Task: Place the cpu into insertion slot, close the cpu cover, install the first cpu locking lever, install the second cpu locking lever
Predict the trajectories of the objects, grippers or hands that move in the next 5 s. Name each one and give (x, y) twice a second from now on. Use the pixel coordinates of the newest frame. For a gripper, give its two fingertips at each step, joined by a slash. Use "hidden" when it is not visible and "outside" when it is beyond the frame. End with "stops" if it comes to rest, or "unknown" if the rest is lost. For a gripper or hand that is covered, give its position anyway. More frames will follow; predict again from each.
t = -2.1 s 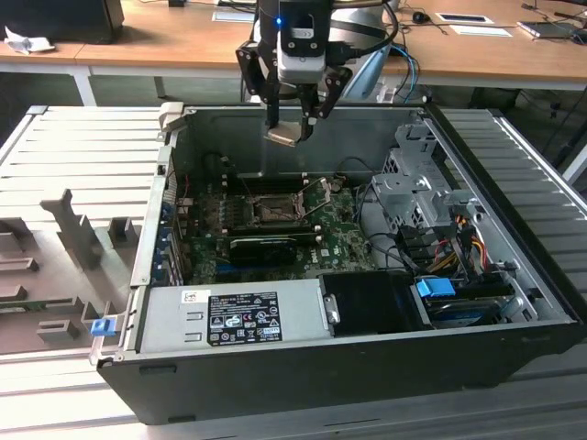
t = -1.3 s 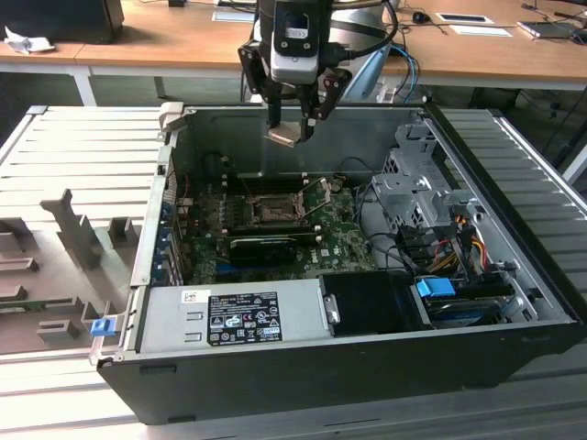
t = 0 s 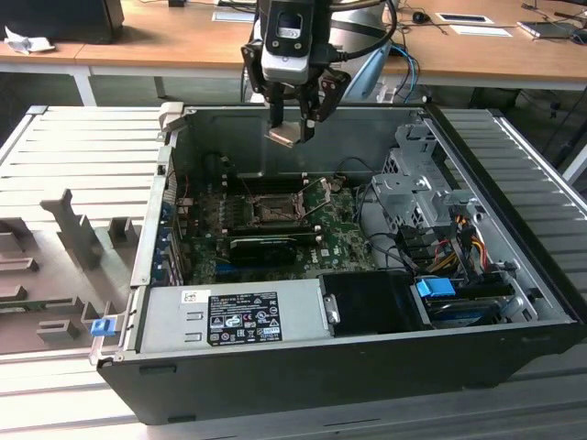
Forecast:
square silver CPU chip: (288, 134) (288, 134) (288, 134) (289, 135) (289, 135) (290, 135) (290, 135) (290, 136) (290, 139) (290, 143) (290, 147)
gripper: (305, 145)/(279, 132) (305, 145)/(280, 132) (305, 146)/(280, 132) (305, 146)/(281, 132) (305, 147)/(283, 132) (304, 149)/(284, 133) (304, 150)/(286, 133) (303, 151)/(288, 134) (303, 153)/(290, 134) (301, 157)/(292, 138) (300, 163)/(293, 143)

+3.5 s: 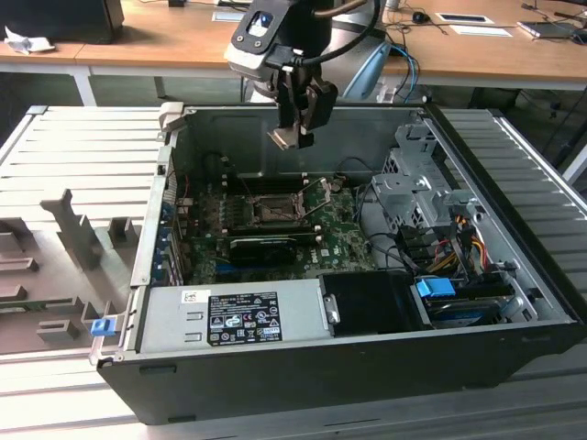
square silver CPU chip: (290, 136) (290, 139) (290, 143) (290, 147) (291, 151) (290, 155) (290, 161) (290, 166) (289, 171) (289, 176) (288, 181)
gripper: (303, 151)/(288, 134) (303, 153)/(290, 134) (301, 157)/(292, 138) (300, 163)/(293, 143) (299, 167)/(293, 147) (299, 172)/(293, 152) (298, 177)/(293, 157) (298, 181)/(292, 162) (297, 187)/(292, 167) (297, 191)/(291, 172) (297, 195)/(291, 176)

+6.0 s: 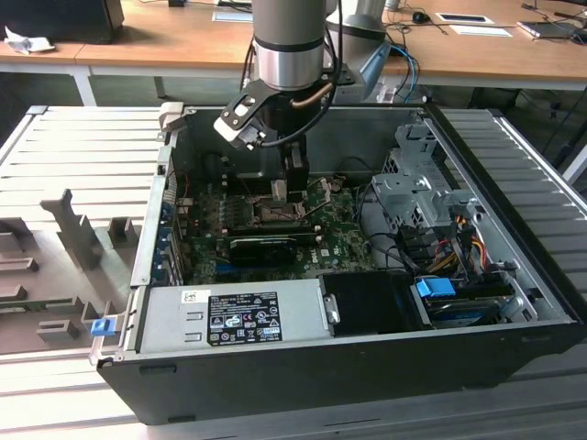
square silver CPU chip: (288, 190) (287, 195) (286, 196) (284, 196) (281, 198) (280, 200) (277, 201) (276, 203) stops
gripper: (295, 206)/(291, 186) (294, 211)/(291, 191) (293, 212)/(289, 193) (290, 211)/(286, 192) (288, 213)/(284, 194) (285, 214)/(282, 195) (283, 215)/(279, 197) (281, 219)/(278, 200) stops

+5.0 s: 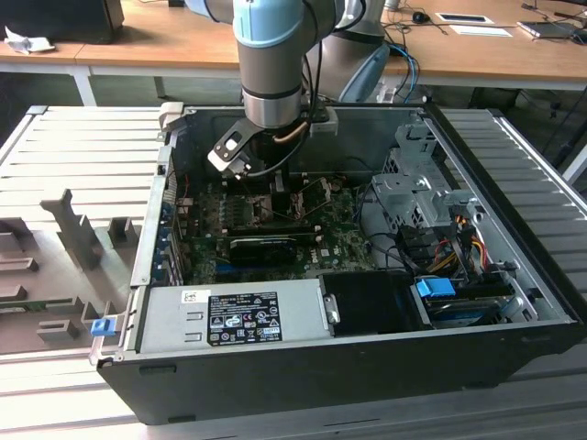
gripper: (281, 222)/(278, 204) (281, 222)/(278, 203) (281, 221)/(278, 200) (281, 218)/(278, 203) (280, 210)/(280, 209) stops

